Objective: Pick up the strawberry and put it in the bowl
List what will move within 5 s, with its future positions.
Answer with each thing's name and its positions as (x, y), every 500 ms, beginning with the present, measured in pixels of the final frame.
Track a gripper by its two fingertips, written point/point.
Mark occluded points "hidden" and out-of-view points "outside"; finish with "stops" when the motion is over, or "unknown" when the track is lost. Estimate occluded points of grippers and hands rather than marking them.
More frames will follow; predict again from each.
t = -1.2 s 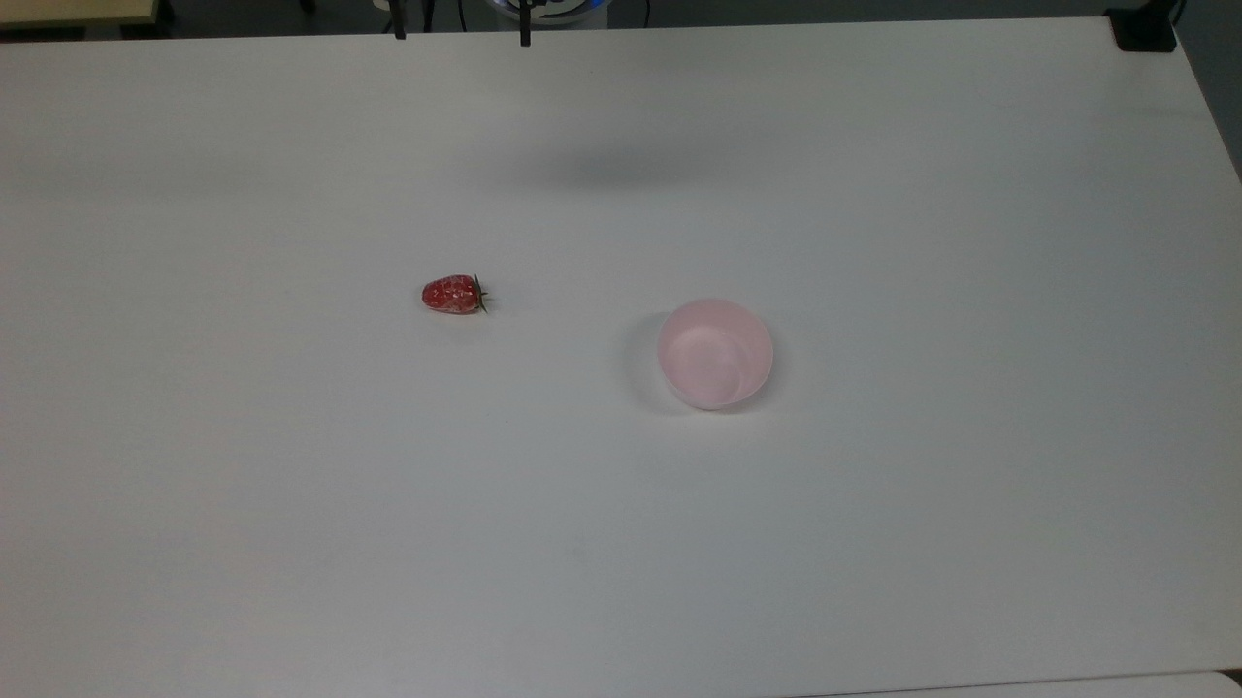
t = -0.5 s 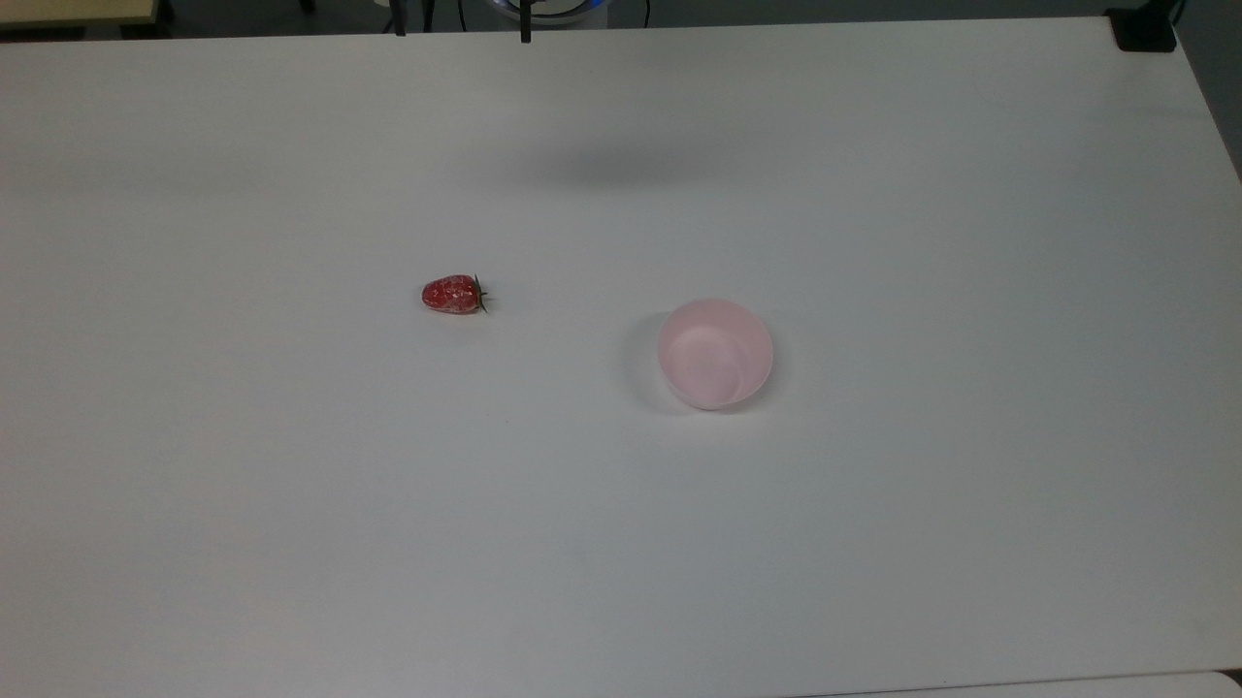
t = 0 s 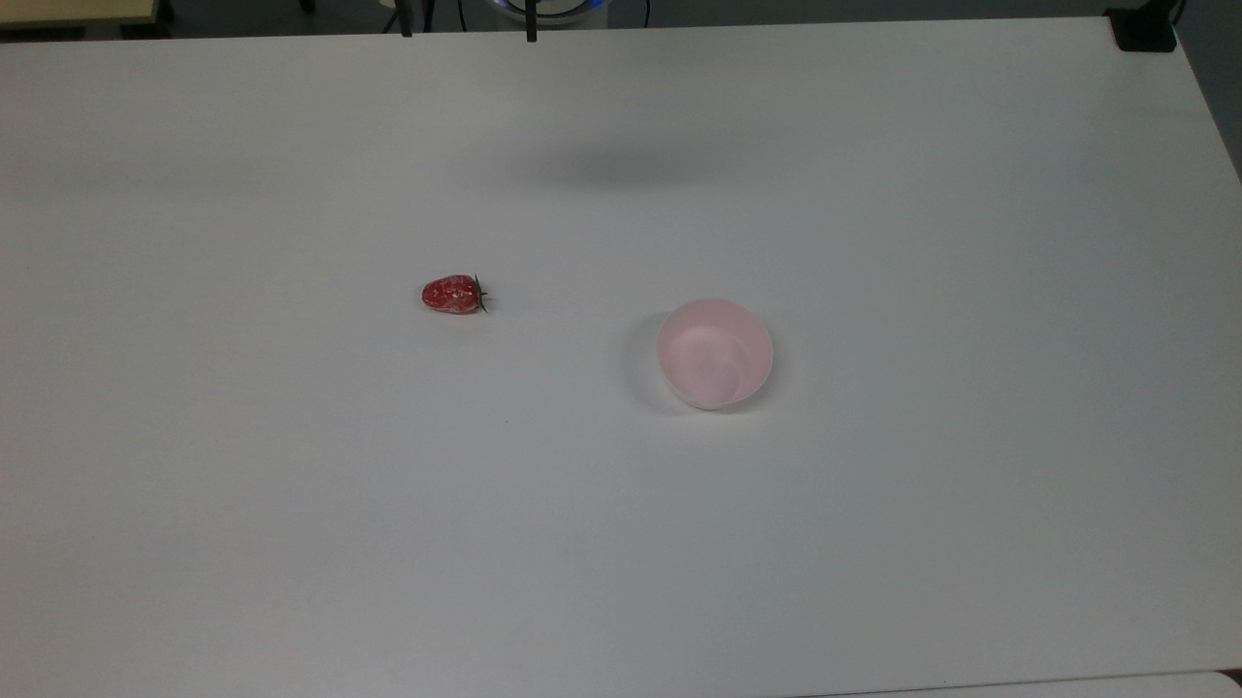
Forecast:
red strawberry: (454, 295) (454, 295) (454, 295) (454, 295) (454, 295) (454, 295) (463, 297) (506, 306) (653, 299) (707, 340) (728, 370)
gripper: (413, 32)/(527, 37) (414, 32)/(527, 36) (393, 19)/(505, 27) (282, 27)/(387, 35) (334, 189)/(406, 233) (425, 261)/(453, 324) (451, 291)/(465, 321) (488, 303)/(504, 329) (638, 302)/(666, 324) (689, 328)/(726, 359) (670, 317)/(733, 370)

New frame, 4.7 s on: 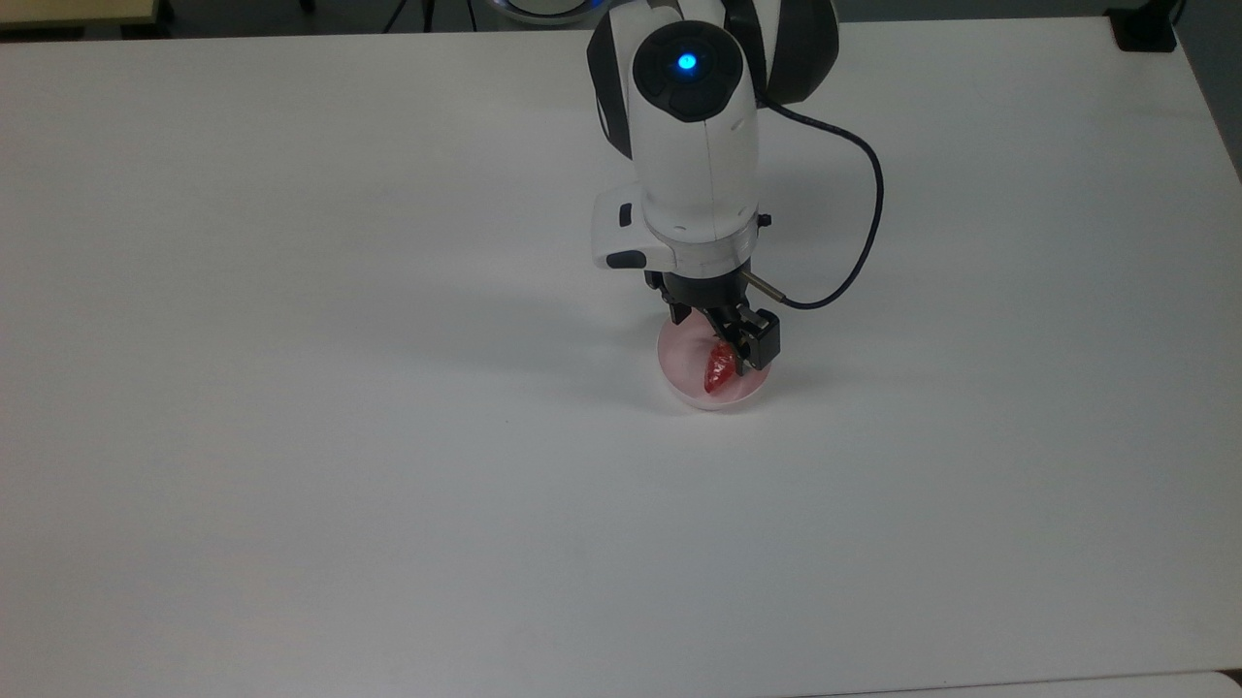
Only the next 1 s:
gripper: (688, 324)/(744, 368) (595, 259)/(661, 317) (443, 51)/(523, 106)

